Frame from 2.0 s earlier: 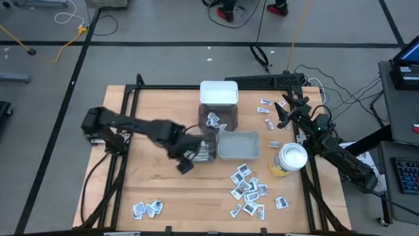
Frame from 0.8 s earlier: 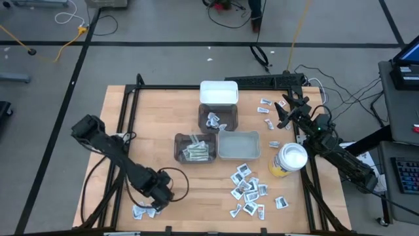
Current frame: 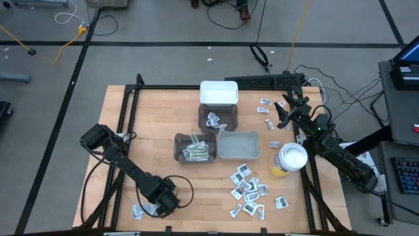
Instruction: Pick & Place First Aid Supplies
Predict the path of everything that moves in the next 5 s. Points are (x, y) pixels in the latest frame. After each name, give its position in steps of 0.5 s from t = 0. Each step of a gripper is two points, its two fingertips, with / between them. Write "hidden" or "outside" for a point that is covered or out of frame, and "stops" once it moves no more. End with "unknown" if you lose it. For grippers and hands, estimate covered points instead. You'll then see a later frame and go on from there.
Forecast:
white first aid packet: (157, 206) (156, 207) (153, 207) (151, 207) (149, 204) (143, 197) (162, 170) (180, 150) (195, 134) (207, 122) (206, 123)
robot's left gripper: (152, 195)/(160, 208) (154, 197)/(158, 208) (154, 200)/(157, 206) (155, 202)/(155, 204) (156, 202)/(156, 202) (146, 190)/(146, 190) (164, 168)/(164, 168) (191, 135)/(191, 135) (209, 114)/(209, 114) (209, 118)/(209, 118) (206, 113)/(211, 120)

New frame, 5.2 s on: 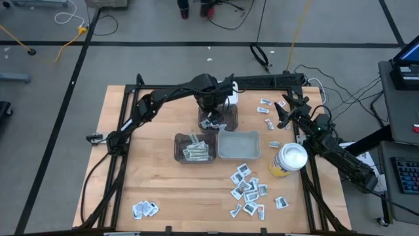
robot's left gripper: (206, 111)/(212, 120) (201, 127)/(210, 138) (176, 157)/(185, 168) (151, 180)/(159, 192) (144, 192)/(151, 204) (148, 195)/(155, 207) (152, 202)/(157, 213) (154, 201)/(158, 209) (156, 203)/(157, 204) (156, 194)/(156, 194) (152, 178)/(152, 178)

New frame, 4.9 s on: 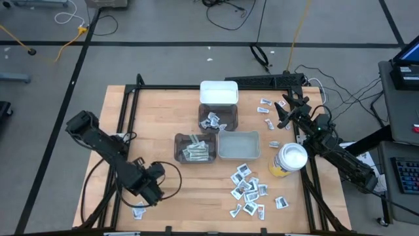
white first aid packet: hidden (155, 185) (178, 159) (199, 134) (210, 121) (213, 120) hidden hidden hidden (214, 118) (214, 118)
robot's left gripper: (152, 178)/(152, 178) (154, 173)/(154, 173) (178, 152)/(178, 152) (199, 127)/(199, 127) (211, 110)/(211, 110) (214, 110)/(216, 113) (209, 113)/(216, 121) (202, 121)/(211, 131) (182, 148)/(190, 158) (151, 173)/(160, 182) (139, 184)/(149, 192)

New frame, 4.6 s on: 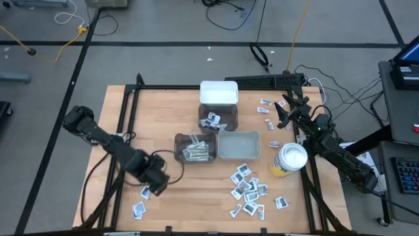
white first aid packet: (145, 192) (145, 192) (145, 192) (146, 193) (146, 194) (148, 191) (145, 186) (137, 180) (168, 154) (196, 131) (207, 119)
robot's left gripper: (146, 176)/(156, 186) (141, 186)/(150, 193) (143, 186)/(152, 192) (146, 188)/(155, 195) (149, 190)/(153, 194) (152, 191)/(152, 191) (151, 190)/(151, 190) (143, 180)/(143, 180) (169, 154)/(169, 154) (200, 124)/(200, 124) (210, 115)/(210, 115)

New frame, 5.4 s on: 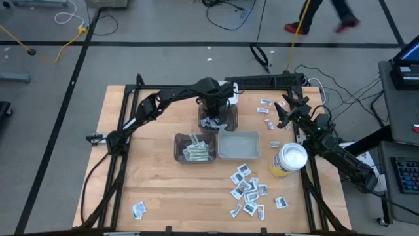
robot's left gripper: (212, 118)/(212, 118) (212, 114)/(216, 120) (207, 107)/(215, 116) (201, 117)/(210, 126) (182, 145)/(191, 156) (156, 171)/(165, 183) (140, 186)/(150, 198) (127, 195)/(139, 206) (130, 196)/(141, 207) (135, 197)/(144, 209) (141, 201)/(144, 205)

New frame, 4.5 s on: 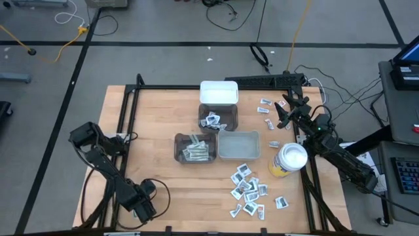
white first aid packet: (139, 208) hidden hidden hidden (172, 161) (198, 127) (205, 121) (207, 120) (209, 120) (209, 119) hidden
robot's left gripper: (135, 197)/(144, 209) (141, 201)/(144, 205) (142, 198)/(142, 198) (147, 186)/(147, 186) (172, 158)/(172, 158) (198, 124)/(198, 124) (203, 115)/(203, 115) (211, 116)/(211, 116) (208, 113)/(214, 121) (203, 114)/(214, 123) (187, 139)/(199, 148)

